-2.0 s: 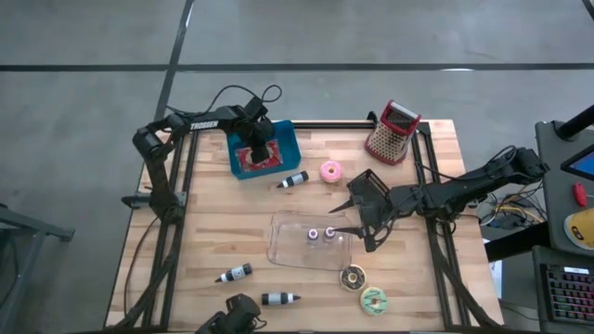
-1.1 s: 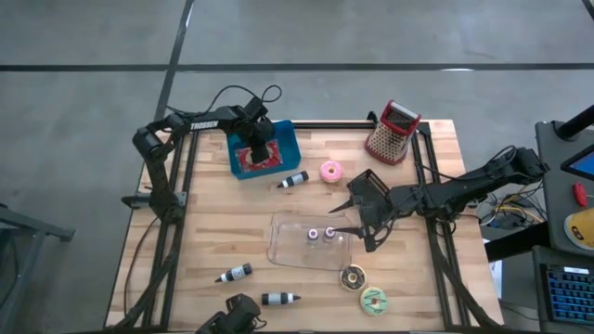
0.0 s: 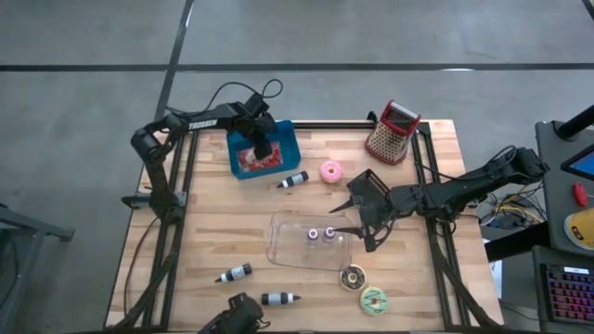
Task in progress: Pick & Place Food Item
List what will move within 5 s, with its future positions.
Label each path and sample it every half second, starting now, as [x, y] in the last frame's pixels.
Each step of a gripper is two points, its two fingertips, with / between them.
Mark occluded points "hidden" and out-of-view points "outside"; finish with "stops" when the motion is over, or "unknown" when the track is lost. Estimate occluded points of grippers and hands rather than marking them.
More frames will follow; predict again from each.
robot's left gripper: [265, 137]/[269, 148] [269, 127]/[273, 139] [286, 127]/[289, 142] [277, 155]/[278, 171] [267, 179]/[268, 195] [268, 184]/[268, 200] stops
robot's right gripper: [332, 229]/[329, 214] [331, 225]/[329, 209] [331, 218]/[330, 203] [332, 222]/[330, 207] [332, 222]/[330, 207] [332, 215]/[329, 200] [330, 189]/[330, 176] [328, 183]/[328, 171] [327, 180]/[327, 168] stops

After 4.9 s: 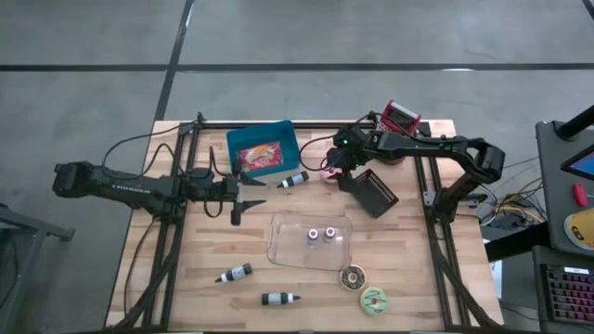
robot's right gripper: [327, 178]/[326, 167] [328, 179]/[326, 168] [332, 179]/[331, 168] [331, 180]/[330, 169] [331, 183]/[330, 172] [331, 183]/[330, 173] [331, 185]/[330, 175] [331, 186]/[330, 176] [331, 185]/[329, 176] [330, 181]/[330, 181] [328, 176]/[328, 176]

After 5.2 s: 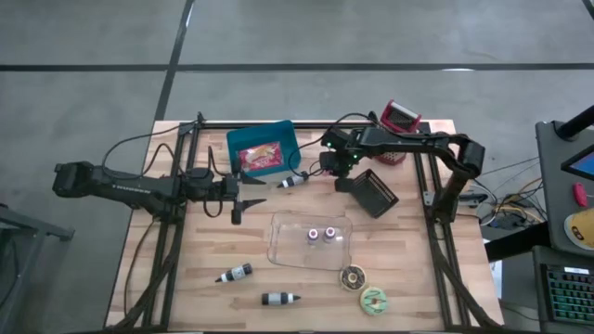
robot's right gripper: [329, 174]/[329, 173] [342, 170]/[342, 169] [348, 169]/[348, 169] [361, 177]/[361, 177] [367, 190]/[367, 190] [363, 194]/[363, 194] [363, 195]/[363, 195] [365, 198]/[365, 195] [364, 201]/[366, 191] [364, 202]/[366, 190] [359, 197]/[361, 185]

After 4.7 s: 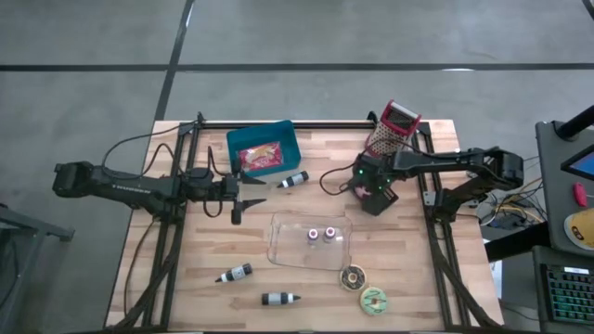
robot's left gripper: [266, 184]/[267, 200] [266, 184]/[267, 200] [266, 184]/[267, 199] [278, 176]/[282, 189] [282, 170]/[286, 182] [286, 176]/[289, 187] [291, 173]/[294, 184] [292, 173]/[295, 184] [294, 177]/[294, 181] [300, 174]/[300, 177] [302, 176]/[303, 179]
robot's right gripper: [362, 200]/[365, 188] [358, 194]/[360, 182] [350, 190]/[352, 177] [350, 186]/[351, 172] [358, 182]/[359, 167] [360, 180]/[362, 166] [361, 181]/[362, 167] [361, 181]/[362, 167] [360, 181]/[362, 167] [360, 181]/[362, 166] [343, 196]/[341, 182]

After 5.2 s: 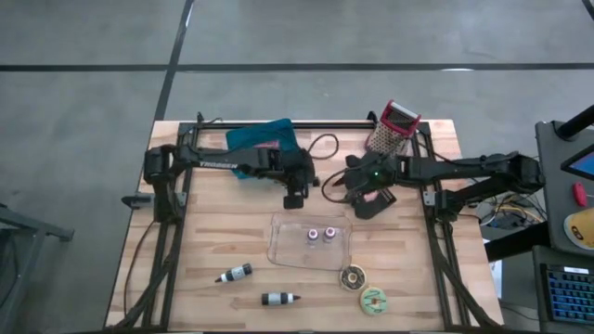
dark bottle with white label: [303, 182] [304, 189] [307, 190] [307, 192] [307, 192] [307, 194] [305, 191] [301, 186] [297, 186] stops
robot's left gripper: [304, 180]/[304, 183] [305, 185]/[305, 188] [308, 191]/[308, 194] [307, 191]/[307, 194] [308, 191]/[308, 194] [307, 186]/[306, 193] [300, 175]/[299, 186] [275, 166]/[276, 178] [277, 172]/[277, 183] [264, 178]/[264, 190] [272, 180]/[272, 191]
robot's right gripper: [334, 201]/[332, 187] [326, 199]/[325, 184] [321, 201]/[320, 186] [315, 200]/[313, 186] [315, 199]/[313, 191] [314, 198]/[313, 190] [312, 195]/[311, 187] [323, 185]/[323, 177] [294, 198]/[293, 190] [302, 191]/[302, 182] [302, 190]/[301, 181]

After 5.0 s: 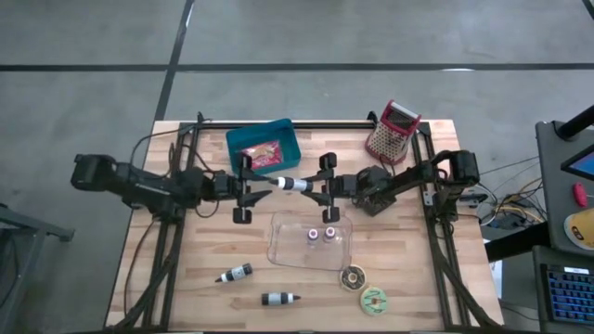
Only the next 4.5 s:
dark bottle with white label: [292, 185] [292, 185] [292, 185] [292, 185] [295, 189] [294, 191] [291, 198] [292, 215] [296, 225] [301, 227]
robot's left gripper: [272, 180]/[272, 191] [283, 178]/[283, 190] [288, 177]/[288, 189] [291, 180]/[291, 189] [291, 182]/[291, 191] [295, 185]/[294, 194] [295, 190]/[294, 198] [301, 215]/[299, 222] [304, 223]/[302, 230] [310, 224]/[308, 231]
robot's right gripper: [302, 190]/[301, 181] [302, 190]/[301, 181] [302, 190]/[301, 181] [302, 190]/[301, 181] [302, 192]/[301, 182] [300, 201]/[297, 180] [329, 195]/[329, 175] [340, 201]/[341, 182] stops

